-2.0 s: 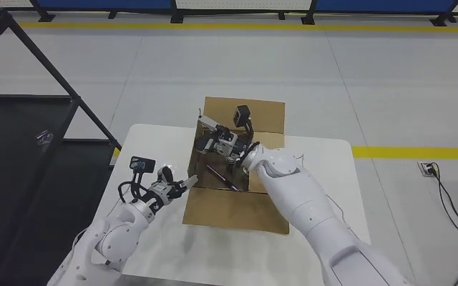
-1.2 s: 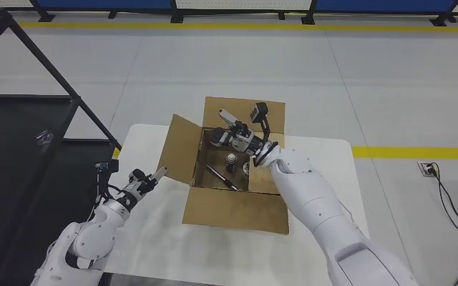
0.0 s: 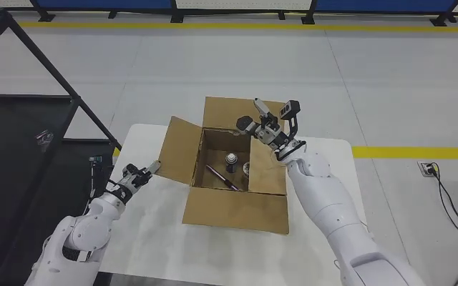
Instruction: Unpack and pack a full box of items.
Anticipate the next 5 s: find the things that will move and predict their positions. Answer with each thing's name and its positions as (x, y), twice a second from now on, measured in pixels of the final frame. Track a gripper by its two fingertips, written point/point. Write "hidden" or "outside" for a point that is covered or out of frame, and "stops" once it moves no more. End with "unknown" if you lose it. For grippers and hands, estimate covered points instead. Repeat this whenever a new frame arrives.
robot's left gripper: (133, 169)/(160, 162) (165, 154)/(179, 155) (219, 172)/(241, 170) (240, 179)/(262, 175) (247, 176)/(267, 169) (247, 177)/(267, 170) (254, 171)/(272, 165) (280, 167)/(300, 167) (298, 175)/(327, 178) (300, 180)/(333, 184) (290, 140)/(313, 135)
robot's right gripper: (258, 99)/(239, 121) (288, 118)/(262, 120) (341, 149)/(308, 141) (345, 153)/(314, 148) (337, 149)/(309, 147) (330, 143)/(303, 142) (337, 149)/(308, 146) (360, 159)/(326, 151) (423, 188)/(378, 168) (421, 189)/(377, 171) (382, 166)/(362, 149)

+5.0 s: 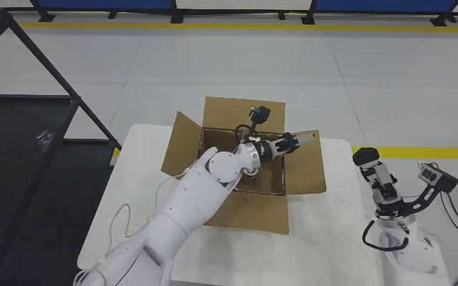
small dark blue spray can: hidden hidden (231, 163) (231, 163) (231, 163) (231, 163) (228, 161) (226, 153) (225, 148) (297, 145) (352, 166)
robot's left gripper: (290, 140)/(313, 135) (219, 115)/(225, 108) (185, 125)/(184, 119) (162, 132)/(156, 120) (144, 142)/(133, 128) stops
robot's right gripper: (382, 166)/(362, 149) (269, 153)/(286, 130) (243, 155)/(265, 134) (217, 174)/(246, 150) (217, 169)/(246, 148) (216, 170)/(242, 153) (222, 161)/(232, 155) (217, 155)/(225, 149) (217, 148)/(226, 142) (281, 140)/(295, 138) (347, 162)/(362, 165)

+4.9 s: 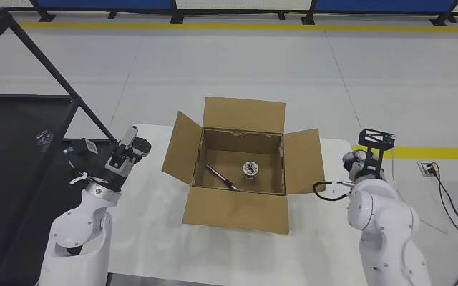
small dark blue spray can: (356, 159) (344, 177) (338, 182) (334, 186) (333, 186) hidden (333, 186) (333, 186) (333, 186) hidden hidden
round silver metal part: (250, 170) (250, 170) (250, 170) (250, 170) (250, 170) (250, 170) (250, 170) (248, 167) (239, 153) (259, 155) (313, 187)
robot's right gripper: (350, 153)/(365, 157) (332, 178)/(345, 180) (328, 180)/(344, 182) (328, 169)/(365, 178) (300, 129)/(351, 127) (226, 174)/(255, 150) (236, 174)/(267, 160) (239, 171)/(254, 164) (230, 154)/(241, 147) (243, 155)/(256, 146) (333, 174)/(352, 174)

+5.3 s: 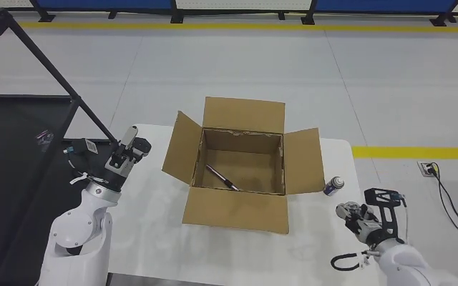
round silver metal part: (348, 211) (342, 211) (335, 210) (330, 210) stops
robot's left gripper: (144, 142)/(133, 128) (144, 142)/(133, 128) (144, 142)/(133, 128) (144, 142)/(133, 128) (117, 143)/(100, 126) (113, 143)/(94, 126) stops
robot's right gripper: (339, 207)/(356, 209) (322, 208)/(336, 211) (317, 205)/(344, 211) (338, 172)/(374, 183) (306, 149)/(331, 151) (293, 150)/(317, 152) (285, 151)/(310, 152) (307, 156)/(338, 156) (305, 157)/(338, 157) (336, 191)/(376, 189) (321, 218)/(356, 212)

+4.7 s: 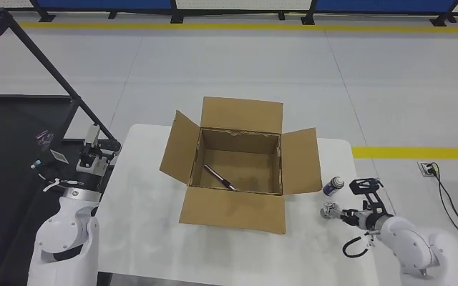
round silver metal part: (330, 210) (330, 210) (333, 205) (346, 178) (304, 154) (248, 156) (234, 166) (236, 169) stops
robot's right gripper: (328, 212)/(366, 207) (317, 217)/(352, 210) (320, 213)/(339, 209) (338, 190)/(354, 188) (304, 144)/(320, 140) (229, 165)/(241, 156) (225, 171)/(238, 163) (223, 176)/(244, 163) (214, 167)/(242, 148) (219, 147)/(247, 126) (220, 145)/(247, 125)

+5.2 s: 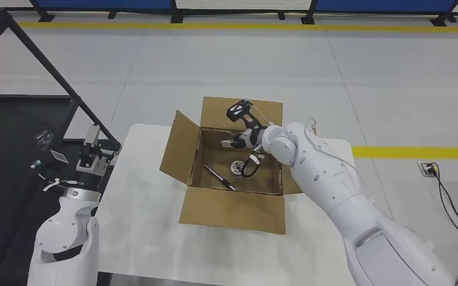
small dark blue spray can: hidden hidden (333, 186) (333, 186) (333, 186) (317, 178) (289, 165) (260, 151) (254, 154) (252, 159) (251, 162)
robot's right gripper: (220, 145)/(247, 125) (221, 129)/(249, 106) (283, 147)/(325, 126) (334, 185)/(376, 178) (321, 189)/(358, 184) (329, 178)/(341, 177) (336, 117)/(351, 114) (249, 144)/(257, 137) (249, 156)/(256, 149) (244, 160)/(257, 148) (242, 151)/(262, 134)

